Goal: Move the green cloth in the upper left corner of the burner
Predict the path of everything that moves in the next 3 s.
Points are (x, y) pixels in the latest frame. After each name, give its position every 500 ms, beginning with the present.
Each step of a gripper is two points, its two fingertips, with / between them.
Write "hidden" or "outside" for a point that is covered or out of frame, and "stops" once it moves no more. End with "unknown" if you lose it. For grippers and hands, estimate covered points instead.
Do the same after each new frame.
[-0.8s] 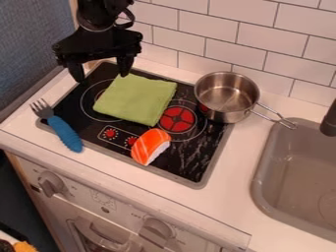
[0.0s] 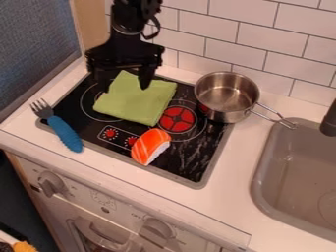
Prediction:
green cloth: (136, 98) (136, 98) (139, 95) (141, 82) (141, 70) (139, 70) (130, 75)
black robot gripper: (104, 92)/(144, 88) (111, 102)/(147, 97) (118, 104)/(151, 98) (122, 90)/(154, 84) (122, 76)/(151, 71) (118, 75)/(147, 70) (107, 76)/(138, 70)

